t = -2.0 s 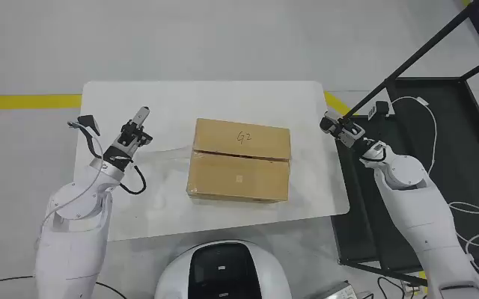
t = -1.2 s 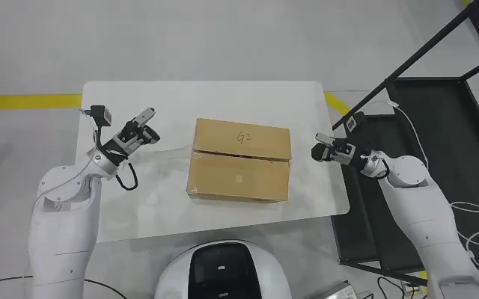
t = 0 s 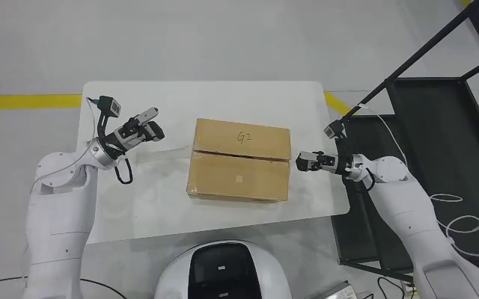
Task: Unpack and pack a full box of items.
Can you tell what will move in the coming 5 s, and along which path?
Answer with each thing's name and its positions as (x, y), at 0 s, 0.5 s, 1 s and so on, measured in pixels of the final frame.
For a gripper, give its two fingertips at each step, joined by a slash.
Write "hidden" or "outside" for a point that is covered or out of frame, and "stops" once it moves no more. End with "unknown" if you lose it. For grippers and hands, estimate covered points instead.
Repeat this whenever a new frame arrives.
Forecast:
cardboard box: (239, 160) (239, 160) (239, 161) (238, 168) (237, 172) (238, 169) (235, 169) (234, 166) (232, 171) (232, 172) (233, 168)
robot's right gripper: (302, 154)/(295, 160) (295, 163)/(285, 170) (295, 179)/(281, 185) (285, 221)/(272, 217) (271, 247)/(270, 230) (277, 220)/(277, 209) (287, 206)/(284, 201) (288, 221)/(281, 205) (289, 220)/(278, 204) (275, 249)/(272, 234) (263, 222)/(266, 217)

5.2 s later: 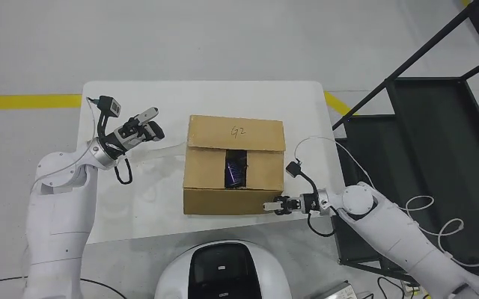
cardboard box: (234, 165) (235, 166) (236, 169) (236, 169) (236, 169) (235, 166) (233, 159) (231, 152) stops
robot's left gripper: (164, 126)/(155, 109) (165, 125)/(155, 108) (196, 142)/(178, 119) (207, 148)/(194, 125) (210, 163)/(199, 138) (207, 145)/(198, 119) (213, 120)/(199, 91) (215, 94)/(203, 62) (216, 95)/(207, 63) (215, 91)/(205, 58) (206, 83)/(201, 49)
robot's right gripper: (265, 207)/(269, 205) (285, 195)/(279, 195) (325, 158)/(305, 169) (326, 153)/(306, 166) stops

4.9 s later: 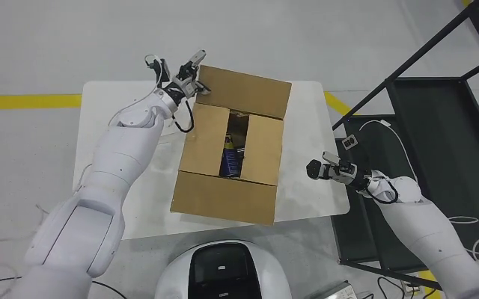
blue WD-40 spray can: (228, 152) (228, 152) (228, 153) (228, 153) (229, 154) (231, 156) (234, 160) stops
robot's left gripper: (208, 83)/(203, 50) (201, 91)/(205, 59) (200, 99)/(201, 64) (200, 86)/(198, 51) (193, 93)/(198, 62) (193, 102)/(199, 71) (192, 108)/(198, 79) (186, 87)/(175, 53) (181, 105)/(169, 79) (182, 128)/(177, 106) (182, 128)/(177, 106)
robot's right gripper: (326, 153)/(306, 166) (326, 153)/(306, 166) (326, 153)/(306, 166) (326, 153)/(306, 166) (326, 153)/(306, 166) (326, 153)/(306, 166) (326, 153)/(306, 166) (311, 158)/(293, 170) (270, 166)/(263, 174) (252, 165)/(254, 173) (248, 165)/(251, 174)

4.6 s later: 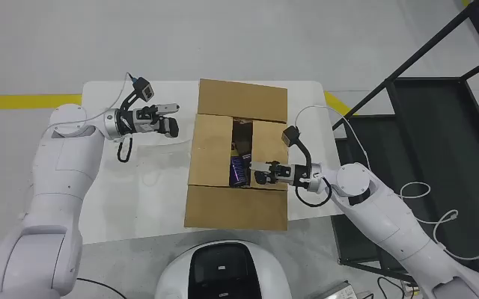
cardboard box: (238, 155) (236, 156) (233, 156) (231, 157) (229, 156) (228, 155) (228, 155) (231, 158) (235, 161) stops
blue WD-40 spray can: (235, 161) (232, 160) (228, 160) (225, 159) (226, 159) (227, 159) (227, 159) (228, 161) (231, 165) stops
robot's left gripper: (182, 128)/(177, 106) (183, 126)/(178, 105) (173, 128)/(169, 107) (162, 107)/(146, 83) (159, 94)/(128, 68) (169, 112)/(160, 84) (174, 127)/(175, 101) (188, 152)/(197, 133) (191, 160)/(201, 144) (197, 133)/(205, 115) (236, 137)/(252, 124)
robot's right gripper: (252, 165)/(254, 173) (239, 168)/(246, 177) (212, 169)/(226, 177) (184, 169)/(193, 171) (141, 175)/(161, 174) (156, 166)/(172, 169) (217, 160)/(221, 164) (262, 147)/(267, 159) (292, 132)/(295, 150) (296, 142)/(289, 155) (307, 149)/(296, 162)

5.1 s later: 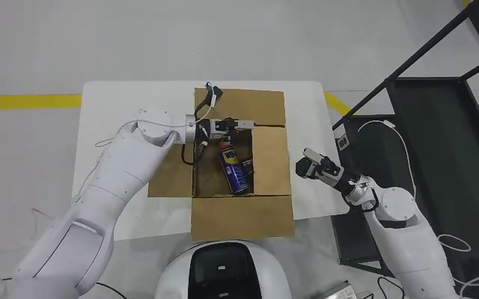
cardboard box: (238, 163) (238, 163) (238, 163) (238, 163) (238, 163) (239, 163) (241, 162) (242, 161) (235, 160) (223, 160) (218, 159)
blue WD-40 spray can: (233, 167) (233, 167) (233, 167) (233, 167) (233, 167) (234, 167) (234, 167) (235, 166) (229, 165) (215, 165) (208, 166)
robot's left gripper: (238, 136)/(255, 124) (238, 136)/(255, 124) (248, 149)/(269, 135) (261, 141)/(273, 122) (278, 141)/(290, 123) (290, 149)/(302, 132) (275, 146)/(285, 131) (248, 134)/(255, 124) (207, 119)/(210, 109) (186, 121)/(188, 107) (168, 120)/(167, 104)
robot's right gripper: (306, 149)/(295, 163) (306, 150)/(295, 163) (299, 157)/(291, 171) (279, 172)/(279, 184) (272, 195)/(269, 207) (279, 177)/(272, 188) (313, 155)/(297, 165) (310, 140)/(315, 151) (280, 149)/(292, 159) (260, 153)/(274, 162) (259, 143)/(275, 142)

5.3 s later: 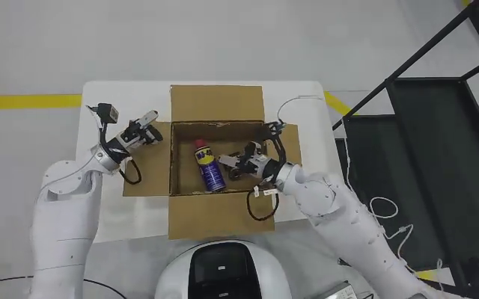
robot's right gripper: (219, 159)/(245, 147) (202, 163)/(233, 150) (202, 163)/(233, 150) (202, 163)/(233, 150) (194, 169)/(225, 149) (192, 174)/(222, 152) (191, 170)/(222, 150) (193, 167)/(221, 149) (197, 163)/(219, 150) (196, 166)/(221, 151) (199, 161)/(213, 153)

